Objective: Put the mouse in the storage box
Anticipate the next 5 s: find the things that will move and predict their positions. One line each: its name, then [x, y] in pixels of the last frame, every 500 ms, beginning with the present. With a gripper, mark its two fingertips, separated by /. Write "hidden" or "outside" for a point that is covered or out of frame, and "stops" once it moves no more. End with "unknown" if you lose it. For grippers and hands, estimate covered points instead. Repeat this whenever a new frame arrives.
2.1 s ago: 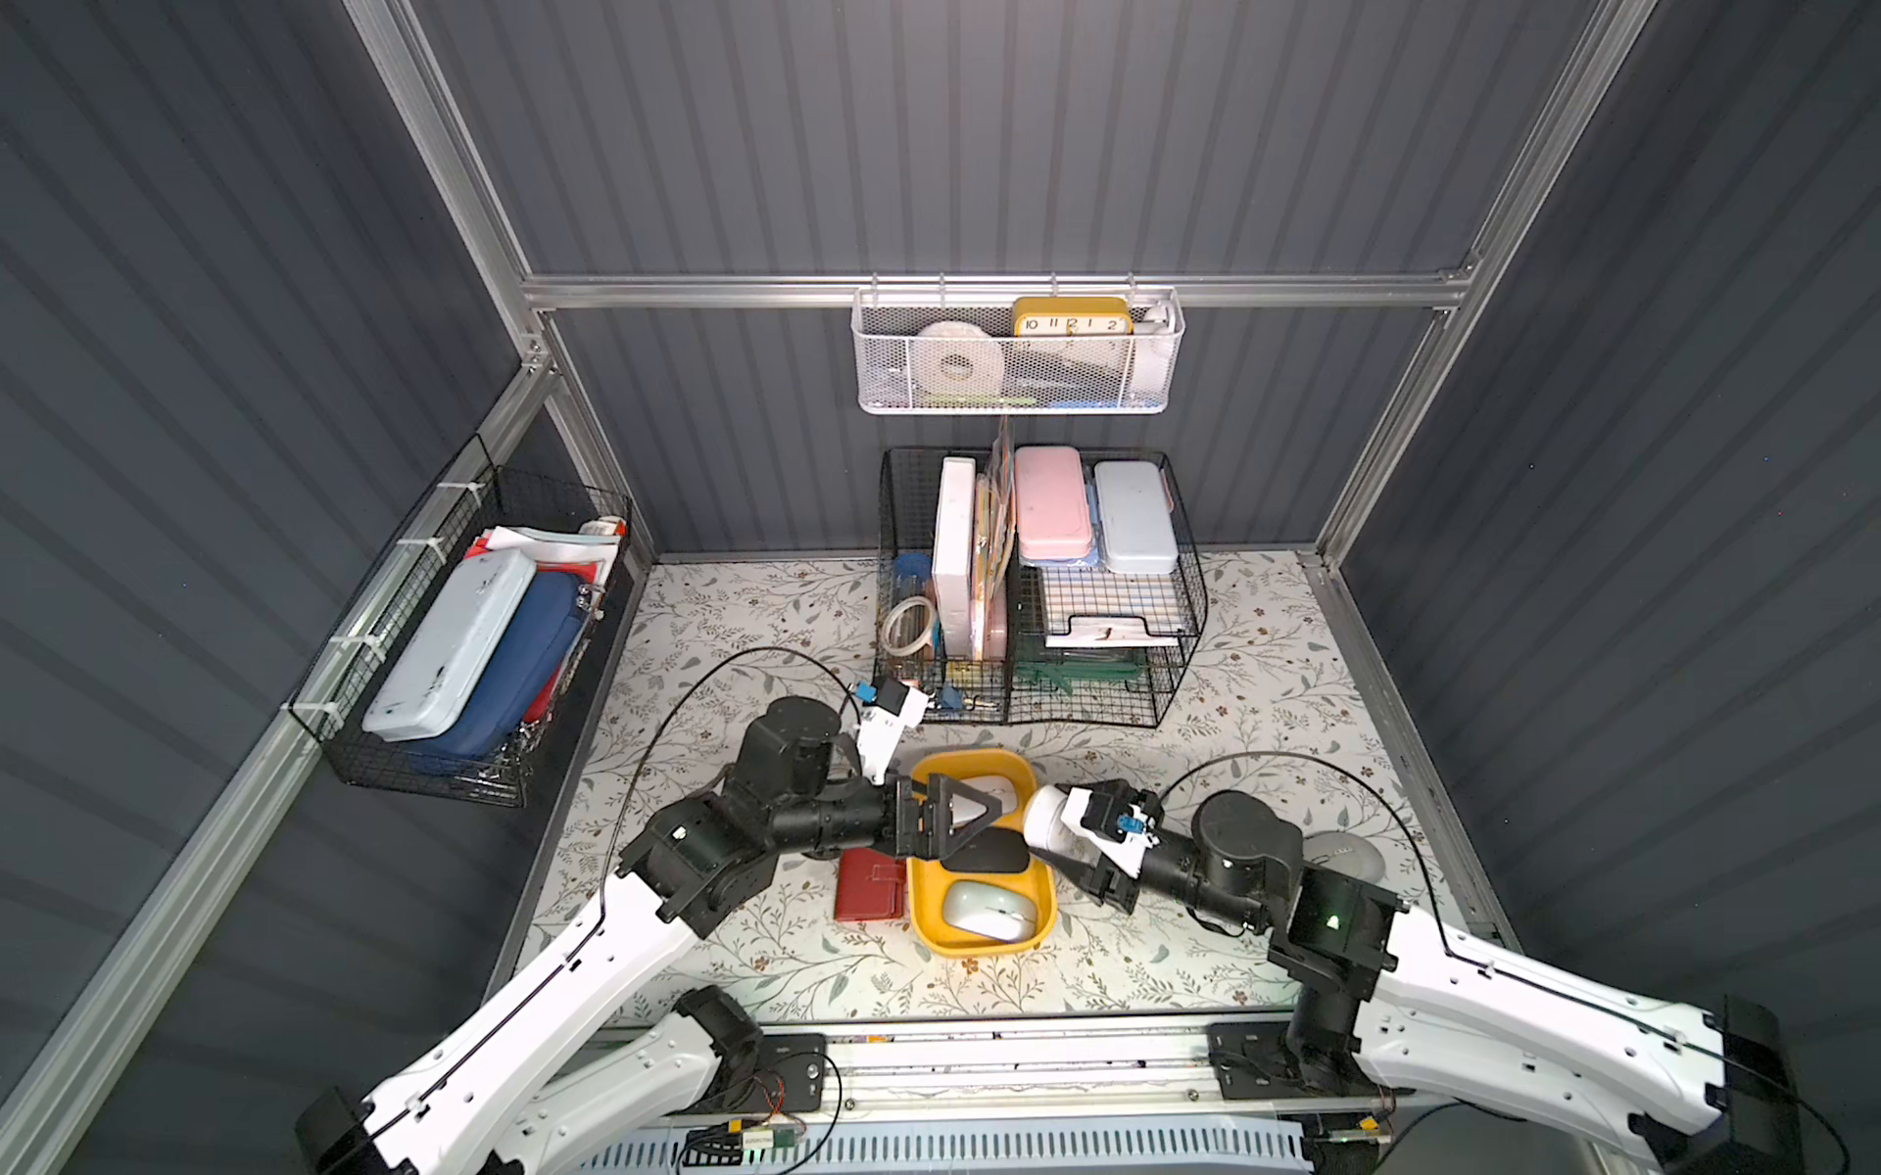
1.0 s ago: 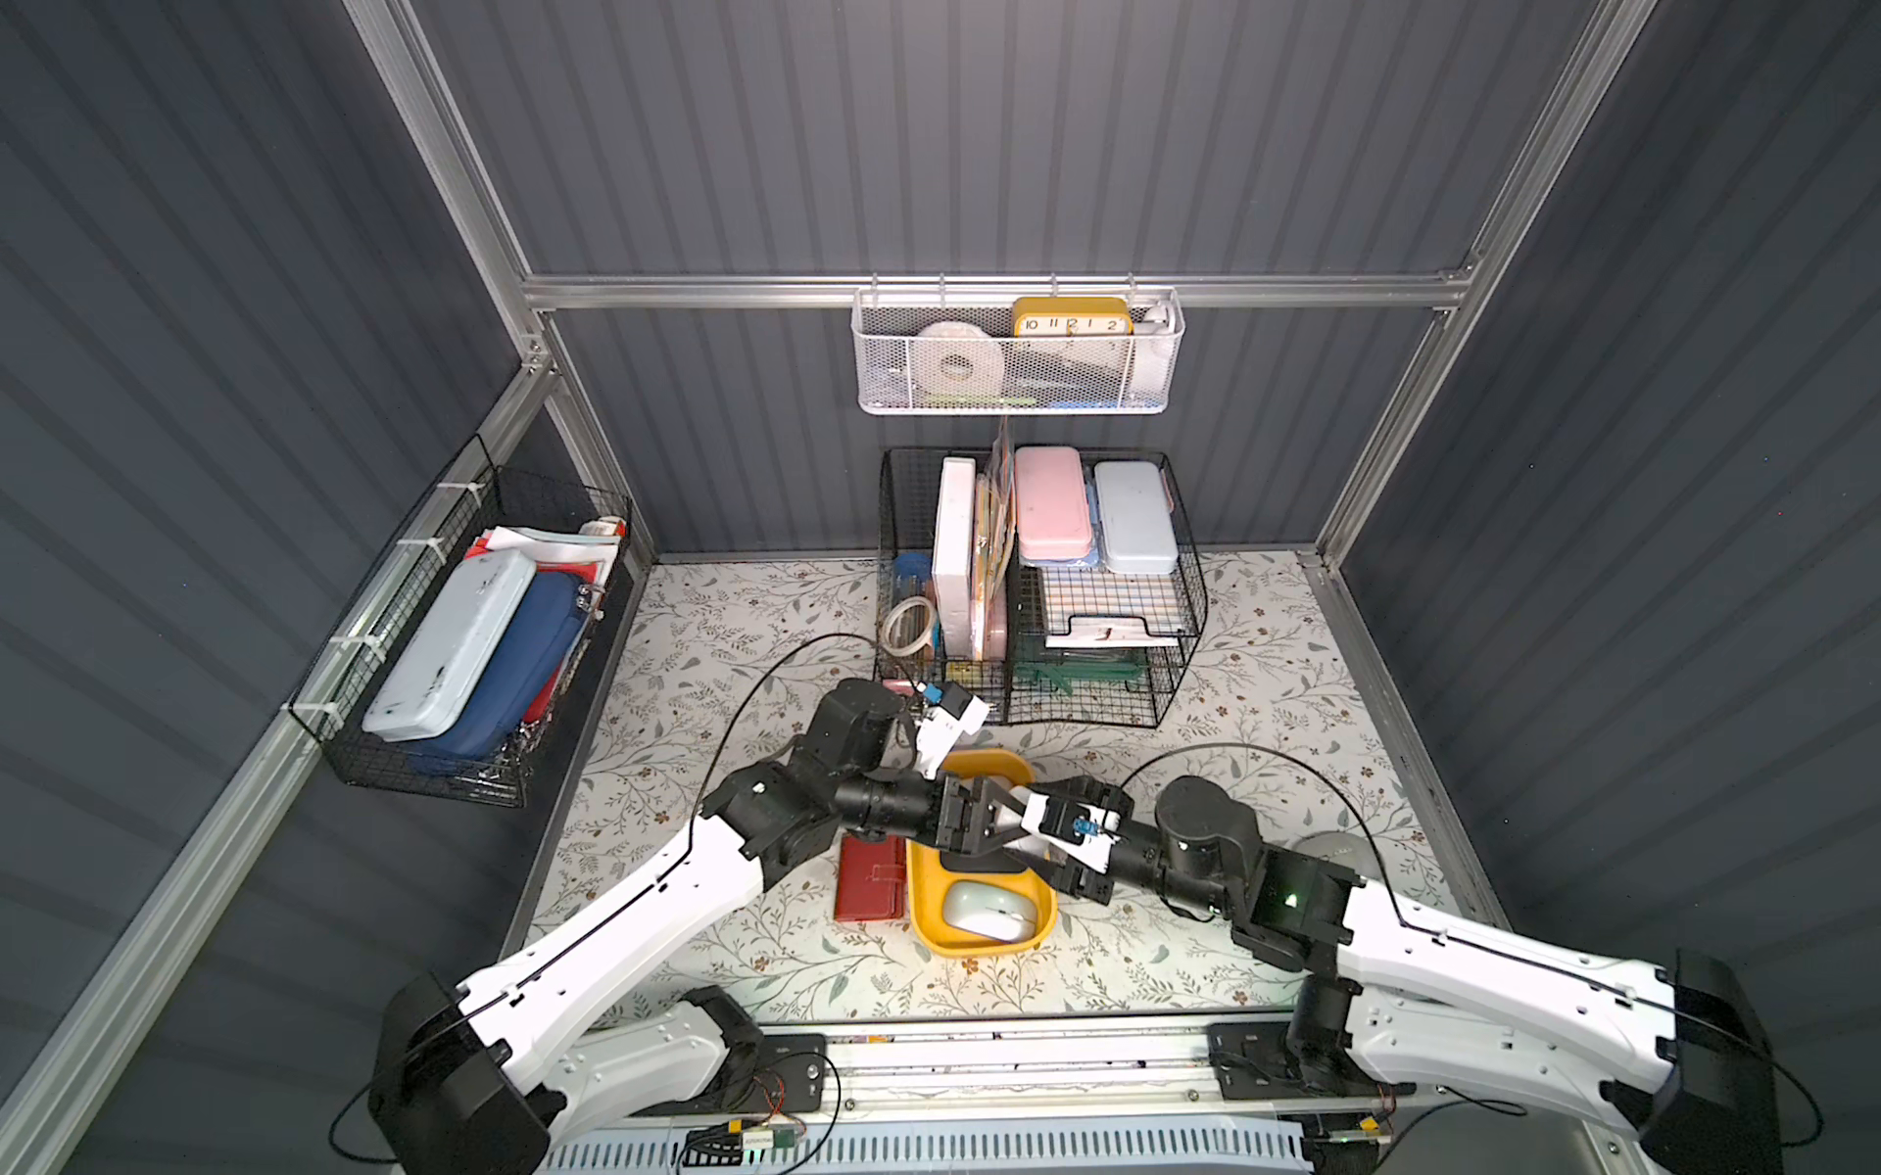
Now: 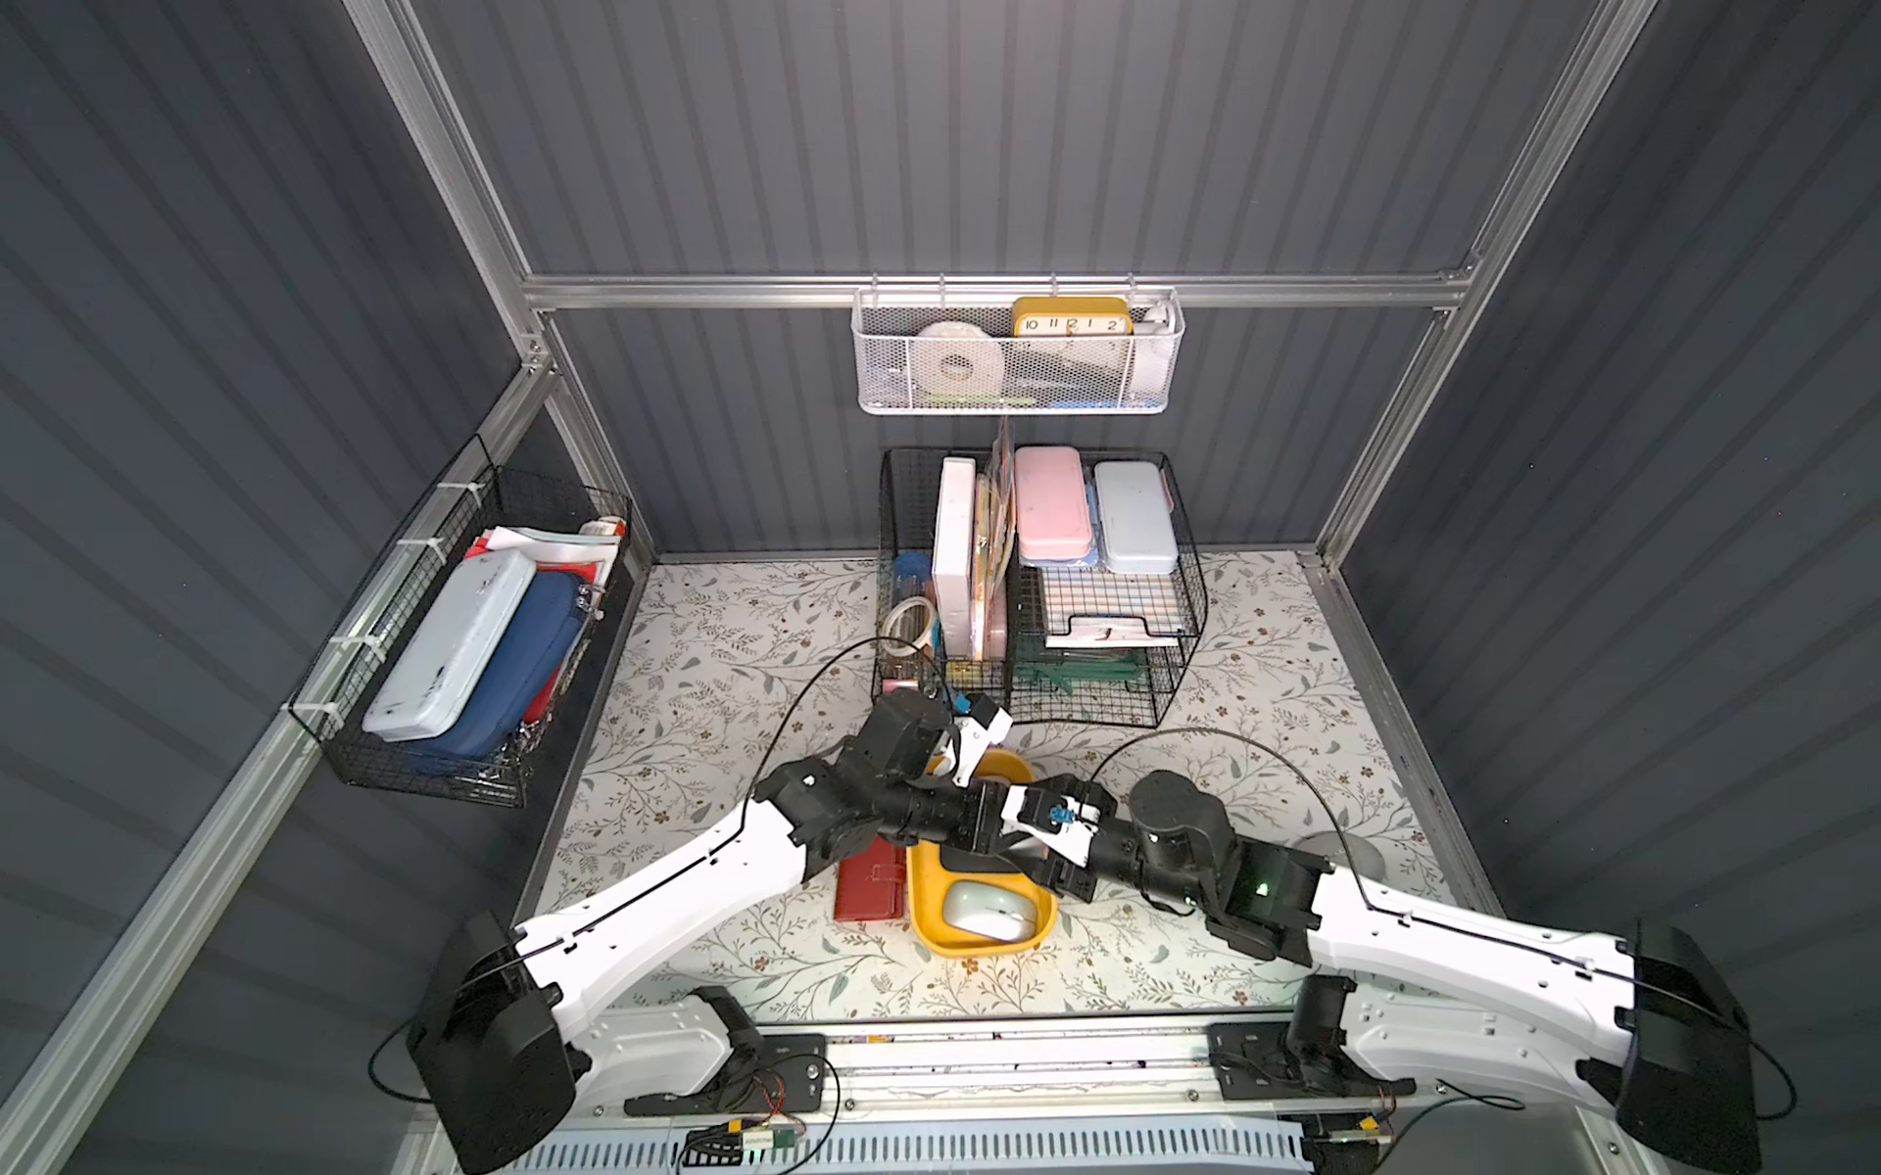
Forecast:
robot's left gripper: [1019, 816]/[1036, 821] [992, 803]/[1012, 806] [980, 803]/[1000, 802] [984, 798]/[1004, 796] [979, 792]/[1019, 785] [954, 791]/[1009, 782] [923, 763]/[987, 755] [911, 777]/[977, 769] stops
robot's right gripper: [994, 847]/[1012, 791] [1032, 850]/[1072, 788] [1061, 824]/[1113, 773] [1059, 824]/[1112, 774] [1060, 822]/[1113, 773] [1066, 811]/[1123, 765] [1155, 721]/[1229, 725] [1305, 763]/[1363, 823] [1345, 807]/[1378, 880] [1328, 822]/[1356, 890] [1330, 828]/[1352, 877]

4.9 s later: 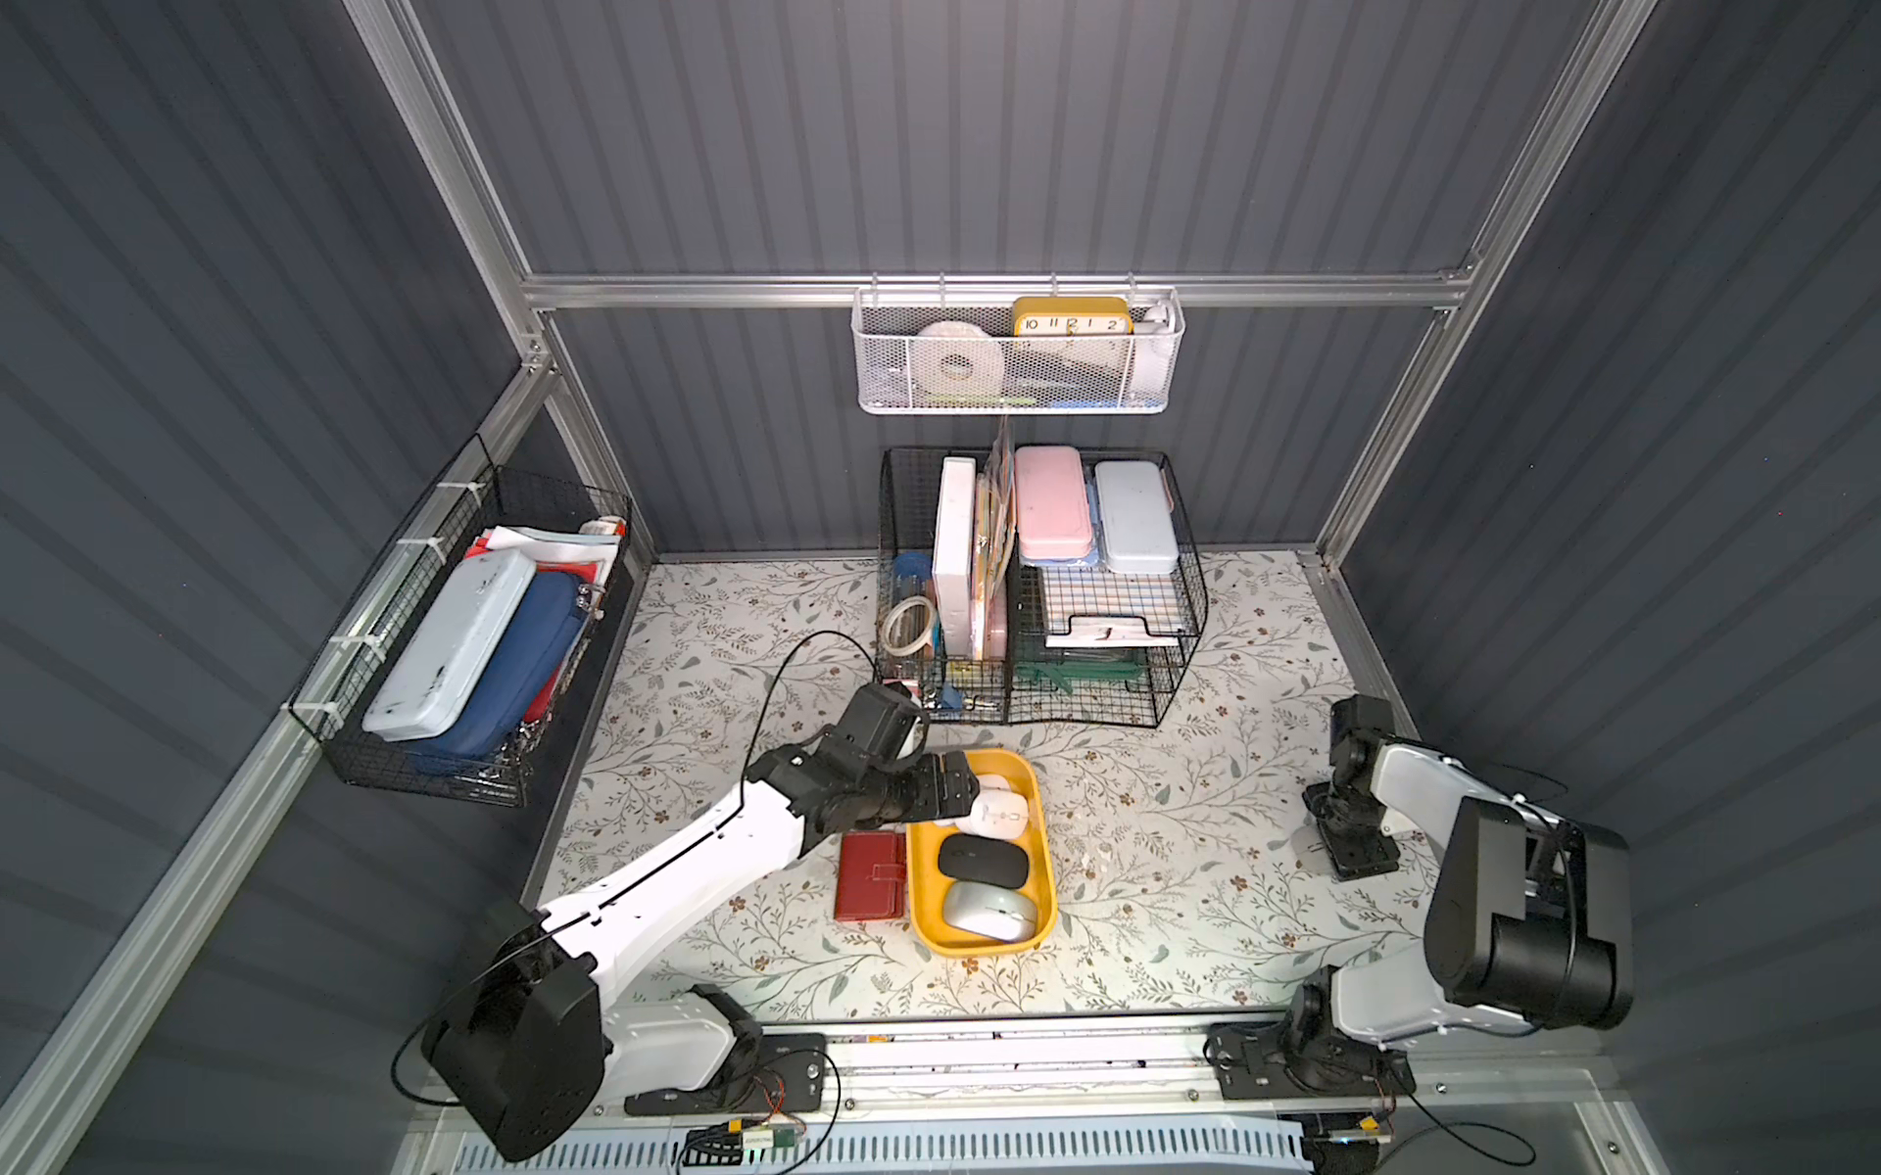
light gray mouse: [1337, 858] hidden hidden [1114, 720] [1034, 831] [1023, 825] [1012, 817] [1006, 812] [1005, 811] [998, 807] [990, 810]
robot's left gripper: [908, 790]/[974, 782] [908, 790]/[974, 782] [919, 789]/[984, 779] [949, 750]/[1006, 741] [989, 774]/[1031, 775] [1003, 806]/[1045, 812] [1004, 814]/[1037, 819] [1006, 817]/[1033, 820] [1011, 814]/[1032, 815] [1005, 811]/[1026, 812] [991, 806]/[1013, 808]
robot's right gripper: [1330, 828]/[1352, 877] [1321, 803]/[1351, 850] [1249, 703]/[1293, 736] [1087, 736]/[1124, 712] [1019, 868]/[1033, 808] [1009, 865]/[1022, 803] [999, 845]/[1016, 786] [988, 840]/[1006, 781] [990, 839]/[1008, 782] [992, 836]/[1026, 755] [1068, 785]/[1130, 733]

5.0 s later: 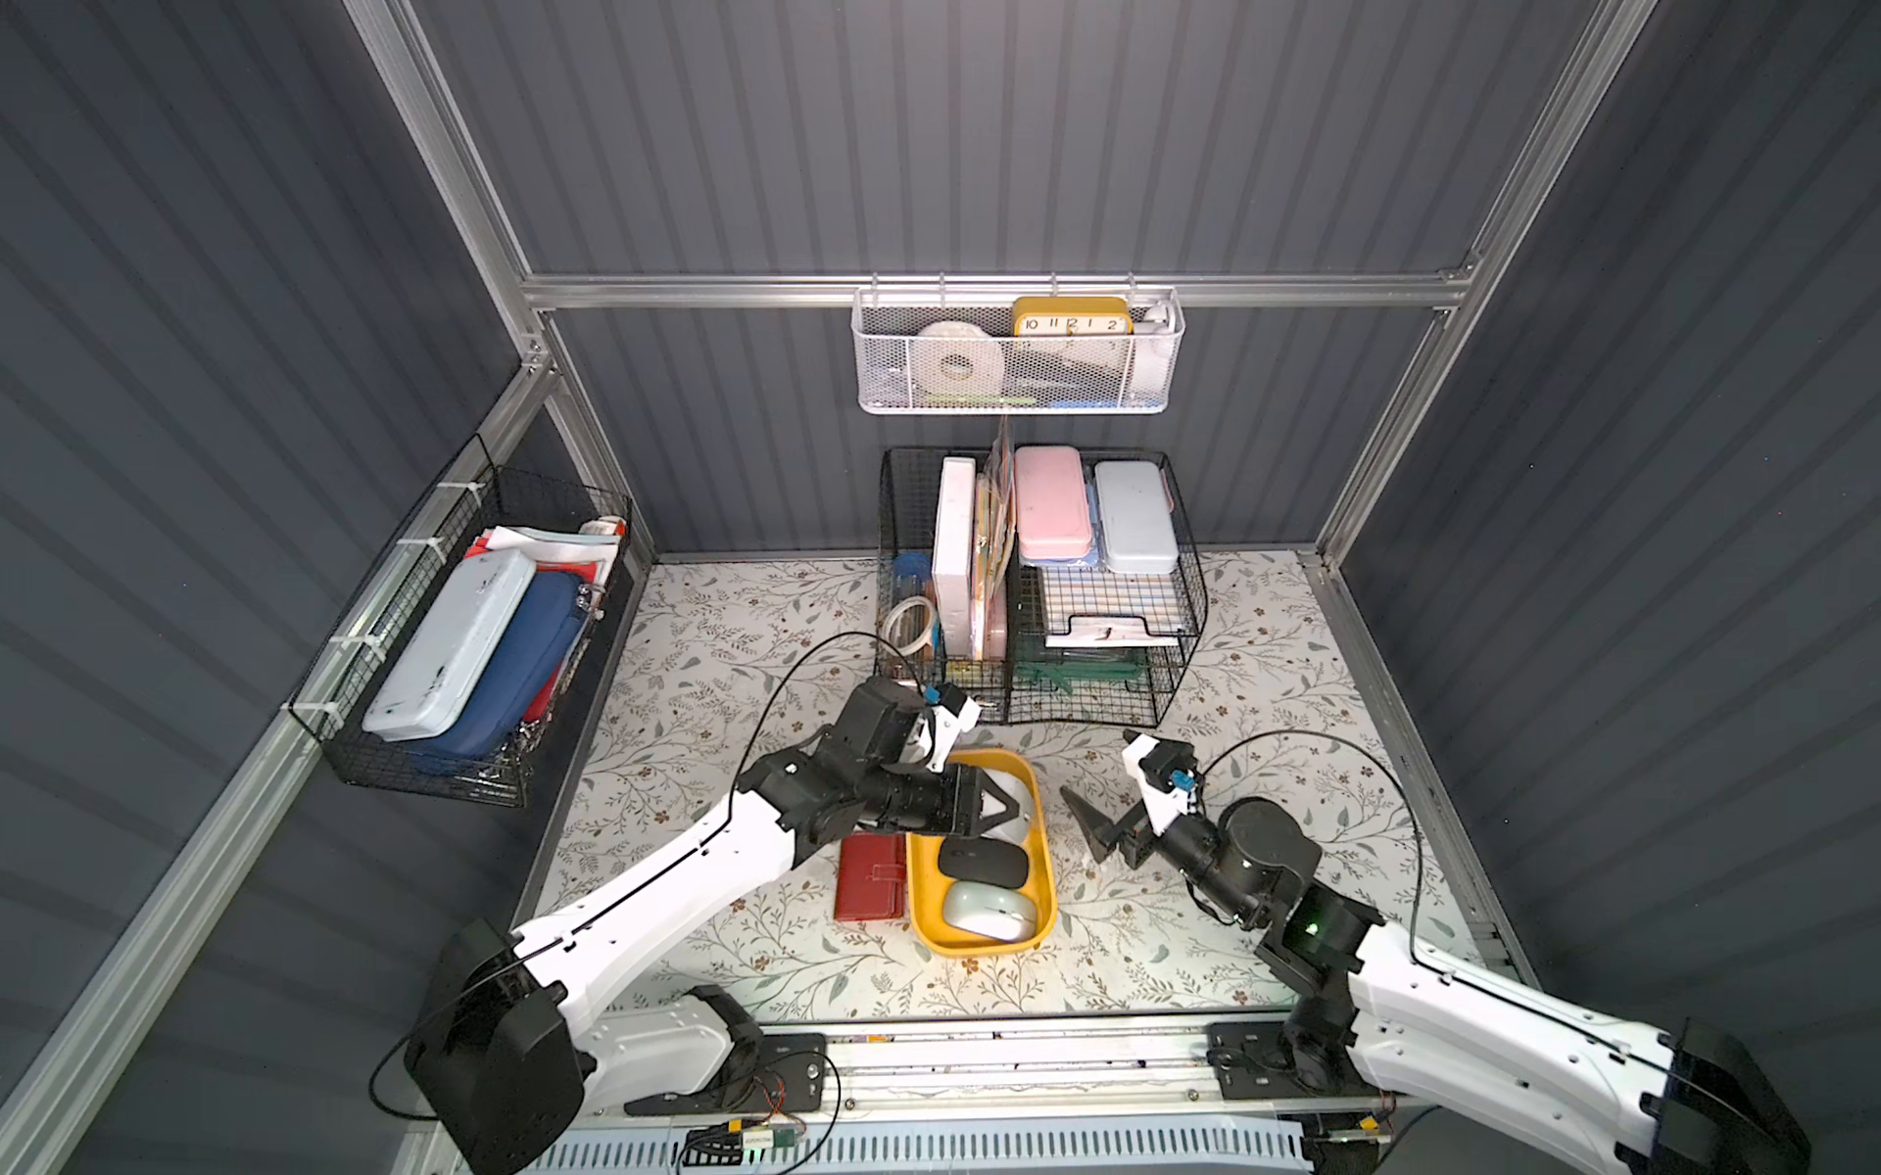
light gray mouse: [991, 808] [982, 843] [985, 849] [991, 861] stops
robot's left gripper: [991, 806]/[1014, 807] [976, 842]/[999, 842] [980, 848]/[1002, 846] [983, 864]/[1012, 860] [967, 860]/[1019, 855] [919, 822]/[986, 819] [802, 738]/[881, 726] [740, 749]/[815, 739] [719, 709]/[789, 702] stops
robot's right gripper: [1062, 790]/[1122, 734] [1114, 778]/[1183, 746] [1111, 779]/[1181, 748] [1112, 778]/[1182, 748] [1112, 778]/[1182, 748] [1114, 776]/[1184, 748] [1158, 740]/[1234, 734] [1246, 704]/[1328, 727] [1268, 702]/[1343, 730] [1235, 672]/[1307, 688] [1228, 684]/[1300, 698]

